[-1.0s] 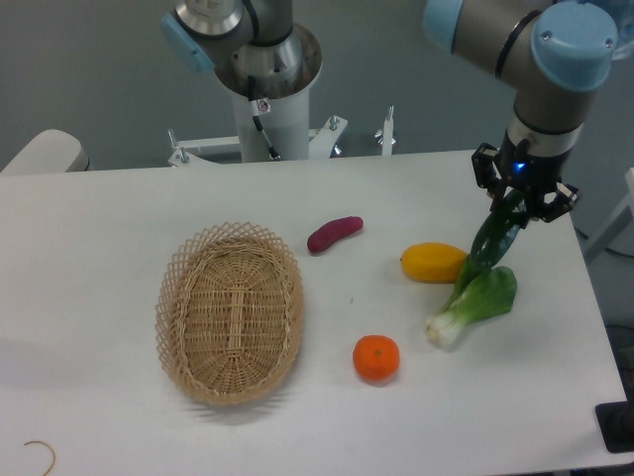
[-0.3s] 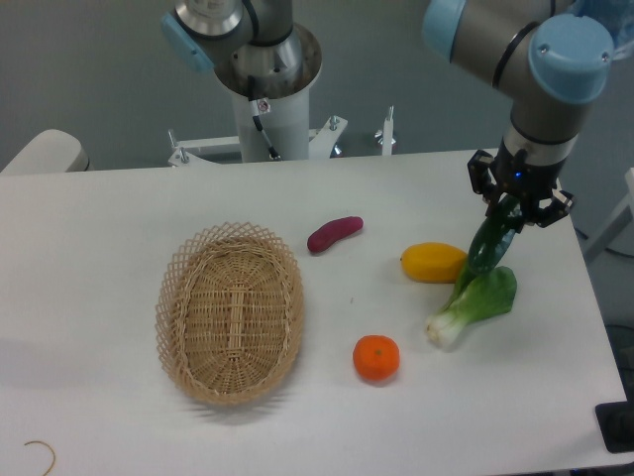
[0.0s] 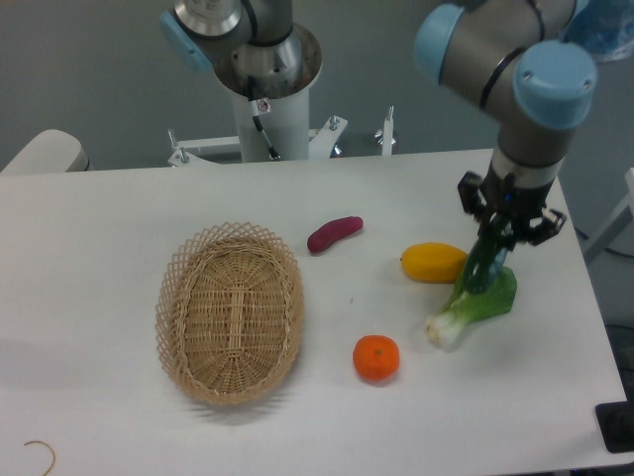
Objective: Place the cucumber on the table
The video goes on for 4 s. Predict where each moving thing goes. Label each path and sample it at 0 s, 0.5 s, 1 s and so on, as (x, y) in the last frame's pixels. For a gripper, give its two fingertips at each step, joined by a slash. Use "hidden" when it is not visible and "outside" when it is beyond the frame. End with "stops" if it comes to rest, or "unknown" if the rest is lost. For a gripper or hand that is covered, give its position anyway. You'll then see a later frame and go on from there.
dark green cucumber: (489, 249) (464, 349) (429, 409) (433, 408) (438, 408) (435, 408) (432, 410) (438, 412) (441, 412)
gripper: (503, 238)/(490, 231) (481, 341)/(467, 336) (448, 408)/(435, 400) (453, 405)/(440, 399) (457, 404)/(443, 398) (449, 405)/(434, 397) (469, 410)/(417, 383) (526, 397)/(465, 369) (590, 261)/(532, 226)

